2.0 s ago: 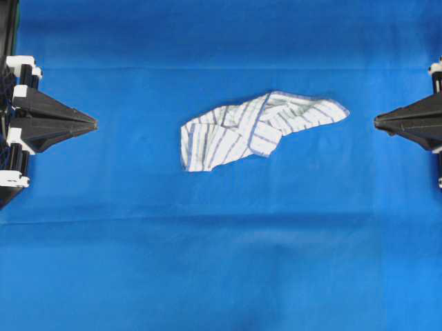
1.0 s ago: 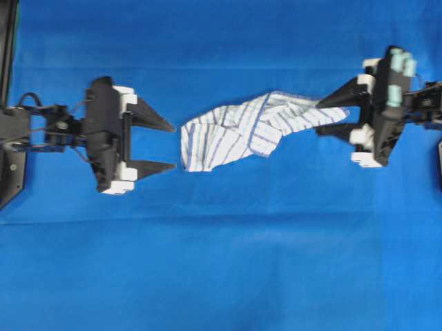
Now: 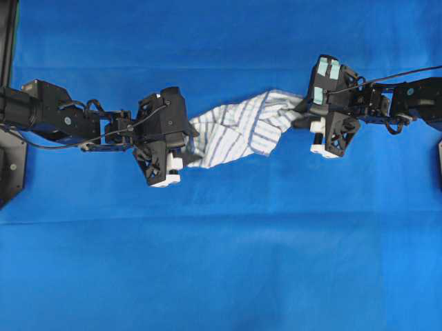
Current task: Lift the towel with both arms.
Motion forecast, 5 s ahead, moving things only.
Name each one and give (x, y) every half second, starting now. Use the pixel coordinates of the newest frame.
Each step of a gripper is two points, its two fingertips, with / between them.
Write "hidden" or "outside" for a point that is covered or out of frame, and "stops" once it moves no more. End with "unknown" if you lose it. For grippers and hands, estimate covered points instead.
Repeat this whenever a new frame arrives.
white towel with blue stripes: (254, 126) (247, 128) (244, 104) (242, 79) (244, 69) (255, 98) (262, 120) stops
robot's left gripper: (201, 135)/(204, 159) (198, 142)/(199, 146) (190, 117)/(190, 122) (169, 86)/(170, 92) (164, 81)/(165, 87) (159, 51)/(163, 114) (182, 87)/(184, 144) (212, 116)/(216, 163) (222, 129)/(226, 172) (223, 136)/(225, 166) (221, 147)/(221, 150)
robot's right gripper: (295, 130)/(300, 105) (298, 119)/(301, 104) (312, 82)/(316, 64) (333, 38)/(339, 16) (334, 34)/(340, 12) (328, 58)/(342, 0) (316, 109)/(323, 56) (317, 143)/(324, 100) (319, 148)/(326, 110) (315, 144)/(323, 109) (318, 131)/(321, 118)

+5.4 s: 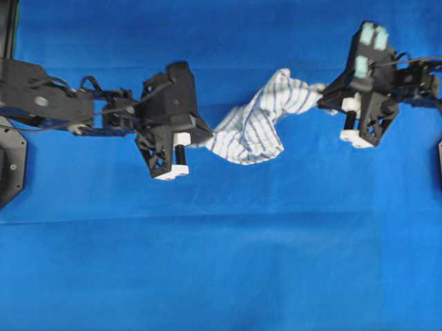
white towel with blue stripes: (260, 119) (266, 83) (257, 66) (261, 91) (264, 117) (264, 117) (264, 117) (264, 117) (264, 117) (264, 116) (254, 103)
robot's left gripper: (217, 133)/(217, 137) (204, 100)/(204, 104) (177, 76)/(177, 80) (178, 72)/(179, 85) (166, 50)/(170, 114) (175, 86)/(179, 140) (190, 130)/(191, 177) (197, 141)/(198, 183) (196, 145)/(198, 174) (197, 153)/(197, 157) (196, 132)/(196, 137)
robot's right gripper: (318, 105)/(322, 91) (334, 63)/(338, 46) (346, 35)/(351, 16) (343, 40)/(349, 17) (338, 56)/outside (315, 103)/(325, 54) (280, 162)/(282, 118) (265, 174)/(267, 135) (263, 172)/(265, 138) (266, 158)/(267, 146) (267, 131)/(268, 116)

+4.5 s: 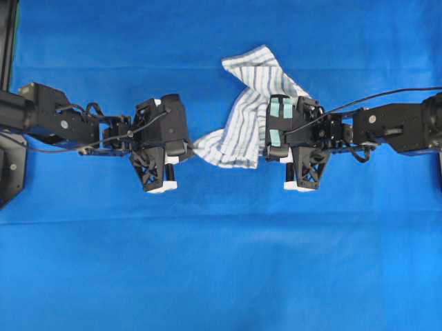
white towel with blue stripes: (264, 116) (254, 103) (242, 112) (233, 92) (228, 92) (225, 101) (223, 110) (222, 112) stops
robot's left gripper: (197, 153)/(197, 157) (196, 132)/(196, 137) (186, 89)/(187, 95) (169, 46)/(170, 52) (171, 39)/(173, 65) (159, 22)/(163, 95) (172, 81)/(175, 137) (176, 98)/(183, 143) (178, 102)/(186, 143) (181, 121)/(182, 125) (180, 120)/(180, 123)
robot's right gripper: (266, 158)/(267, 146) (267, 131)/(268, 117) (263, 92)/(264, 74) (262, 55)/(265, 34) (262, 56)/(264, 31) (260, 78)/(268, 11) (273, 120)/(277, 67) (273, 153)/(276, 110) (266, 164)/(268, 126) (266, 149)/(267, 136) (264, 146)/(265, 132)

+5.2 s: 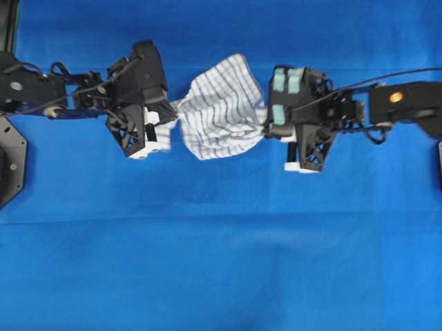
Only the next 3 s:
white towel with blue stripes: (218, 112) (218, 106) (221, 66) (218, 59) (218, 79) (216, 110) (215, 133)
robot's left gripper: (180, 113)/(181, 116) (163, 82)/(164, 85) (141, 40)/(141, 45) (136, 26)/(137, 31) (135, 2)/(142, 73) (156, 41)/(162, 100) (169, 76)/(175, 126)
robot's right gripper: (264, 136)/(265, 121) (277, 95)/(280, 77) (301, 47)/(305, 23) (305, 35)/(309, 10) (302, 58)/outside (289, 99)/(297, 40) (282, 128)/(288, 80)

